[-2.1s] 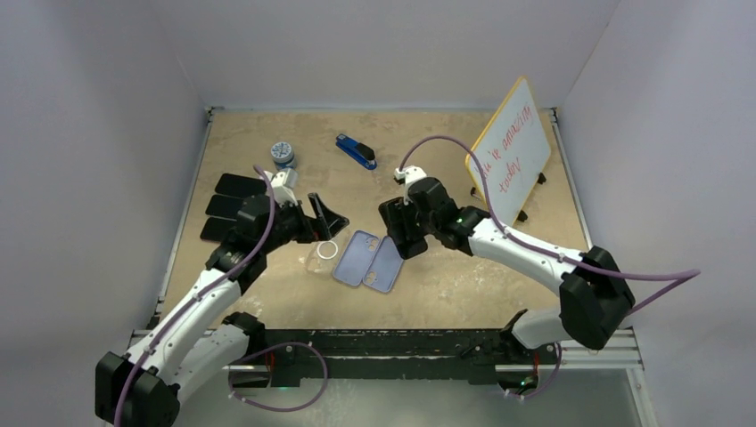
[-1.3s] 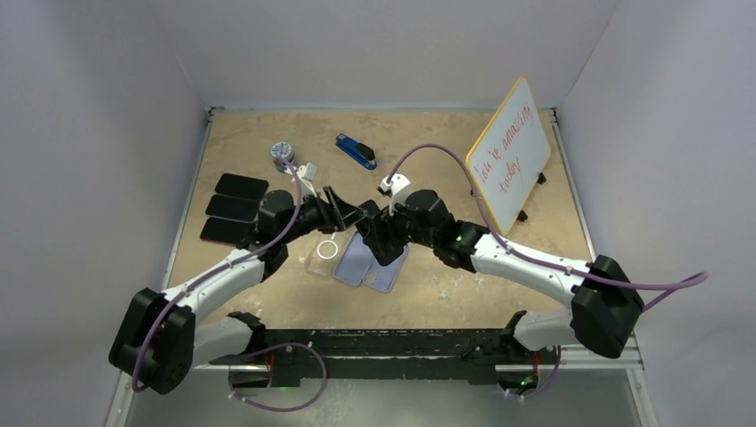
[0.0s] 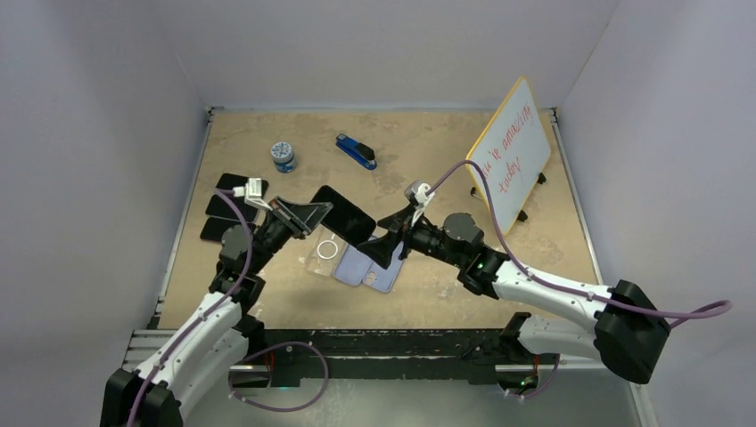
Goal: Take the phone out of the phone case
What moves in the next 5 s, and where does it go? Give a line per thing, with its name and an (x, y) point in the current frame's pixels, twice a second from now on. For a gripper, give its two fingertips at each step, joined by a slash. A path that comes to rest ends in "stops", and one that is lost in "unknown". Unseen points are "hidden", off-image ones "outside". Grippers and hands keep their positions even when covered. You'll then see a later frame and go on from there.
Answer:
black smartphone: (344, 215) (338, 216) (338, 215) (339, 215) (344, 215) (347, 216) (346, 219) (346, 225) (345, 233) stops
black phone case: (344, 215) (338, 216) (338, 215) (339, 215) (344, 215) (347, 216) (346, 219) (346, 225) (345, 233) stops
robot's left gripper: (329, 203)/(330, 203) (320, 205)/(320, 205) (319, 204)/(319, 203) (322, 204)/(322, 204) (330, 205)/(329, 205) (334, 204)/(333, 203) (342, 203)/(342, 204) (341, 211)/(342, 214) (343, 214)/(344, 217) (346, 217)/(346, 220) (348, 220)/(348, 222)
robot's right gripper: (358, 246)/(376, 223) (352, 254)/(362, 233) (351, 249)/(355, 234) (352, 247)/(352, 244) (358, 253)/(358, 249) (362, 250)/(363, 244) (378, 256)/(382, 233) (378, 258)/(380, 233) (368, 261)/(366, 246) (364, 259)/(364, 259) (367, 262)/(367, 261)

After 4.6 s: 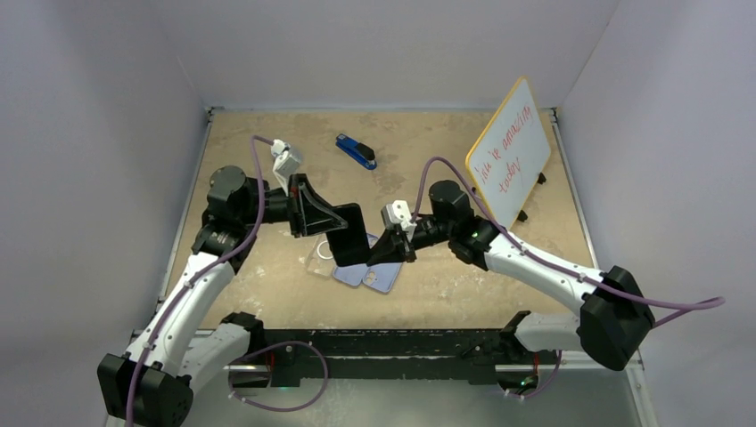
robot's left gripper: (347, 218)/(347, 221) (348, 219)/(348, 221) (347, 219)/(347, 221) (340, 209)/(341, 209) (334, 204)/(334, 203) (333, 204)/(333, 204) (334, 205)/(334, 205) (333, 205)/(332, 205) (333, 205)/(332, 205) (335, 207)/(335, 207) (351, 213)/(351, 213)
robot's right gripper: (365, 261)/(365, 260) (366, 260)/(366, 260) (366, 264)/(363, 248) (370, 277)/(374, 251) (364, 259)/(371, 243) (362, 259)/(367, 243) (365, 258)/(369, 240) (371, 246)/(374, 235) (374, 243)/(376, 236) (371, 246)/(371, 239) (364, 243)/(364, 239)

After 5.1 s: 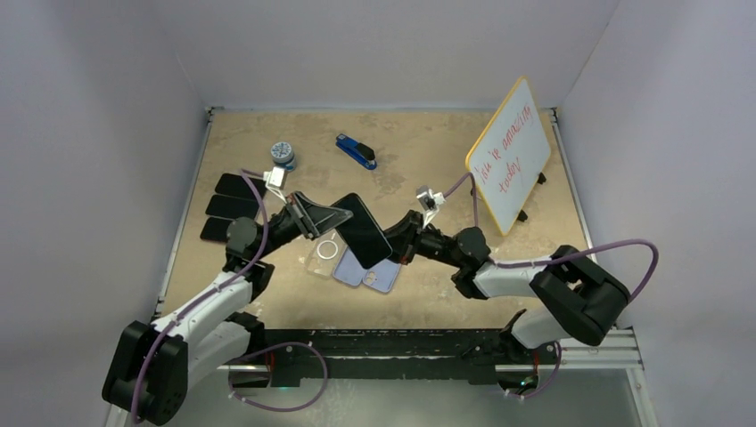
black smartphone: (361, 230) (361, 228) (366, 221) (369, 218) (370, 217) (369, 215) (370, 213) (372, 213) (368, 222) (350, 231) (305, 215)
black phone case: (361, 230) (361, 228) (366, 221) (369, 218) (370, 217) (369, 215) (370, 213) (372, 215) (382, 207) (396, 198) (410, 202)
robot's left gripper: (353, 213)/(353, 213) (354, 213)/(358, 210) (343, 223)/(353, 214) (354, 233)/(362, 223) (364, 237)/(371, 227) (365, 236)/(368, 229) (366, 228)/(368, 223) (369, 223)/(369, 221) (363, 230)/(363, 228) (349, 245)/(350, 243) (310, 225)/(311, 223)
robot's right gripper: (363, 243)/(363, 241) (364, 240)/(364, 239) (368, 234)/(368, 234) (369, 230)/(370, 230) (369, 230)/(370, 230) (368, 231)/(369, 230) (368, 228)/(369, 228) (370, 228)/(372, 228) (377, 221)/(379, 221) (392, 212)/(394, 211) (405, 216)/(407, 216)

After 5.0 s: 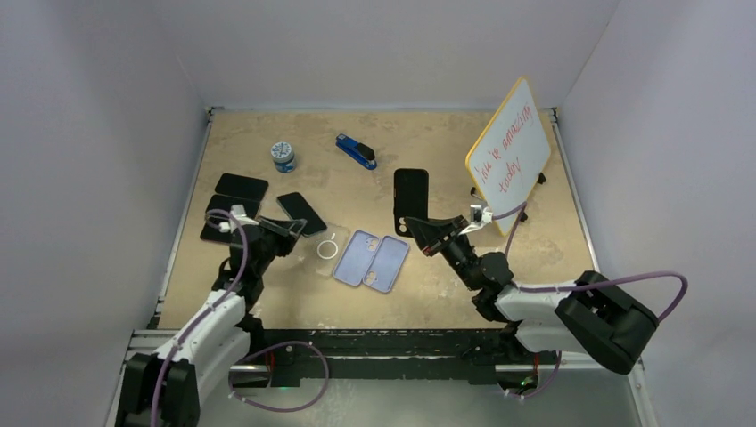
black smartphone: (301, 213) (247, 239) (227, 251) (220, 255) stops
black phone case: (411, 203) (417, 205) (421, 205) (423, 205) (423, 205) (422, 207) (422, 228) (427, 250) (429, 264) (424, 270) (415, 269)
robot's left gripper: (302, 224)/(303, 221) (246, 244)/(247, 241) (226, 256)/(227, 252) (222, 259)/(223, 255) (224, 274)/(226, 253) (214, 275)/(221, 247) (216, 225)/(242, 202) (219, 207)/(256, 199) (221, 215)/(258, 208) stops
robot's right gripper: (406, 216)/(408, 216) (412, 219)/(414, 218) (415, 220)/(417, 219) (417, 220)/(418, 219) (418, 220)/(419, 219) (417, 222)/(419, 221) (421, 240)/(422, 239) (424, 261)/(426, 262) (420, 274)/(435, 282) (418, 274)/(449, 280) (399, 273)/(429, 273)

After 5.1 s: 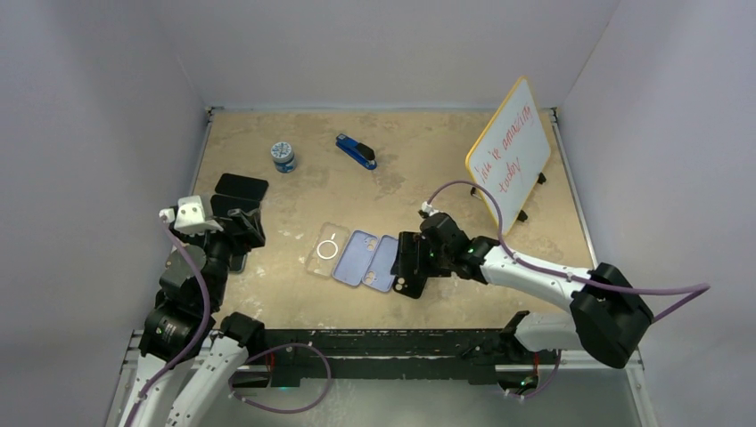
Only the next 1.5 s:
robot's left gripper: (220, 215)/(257, 209) (217, 217)/(254, 210) (178, 216)/(217, 207) (189, 215)/(228, 205)
robot's right gripper: (393, 271)/(423, 272) (408, 248)/(439, 248) (474, 213)/(510, 215) (506, 211)/(545, 212)

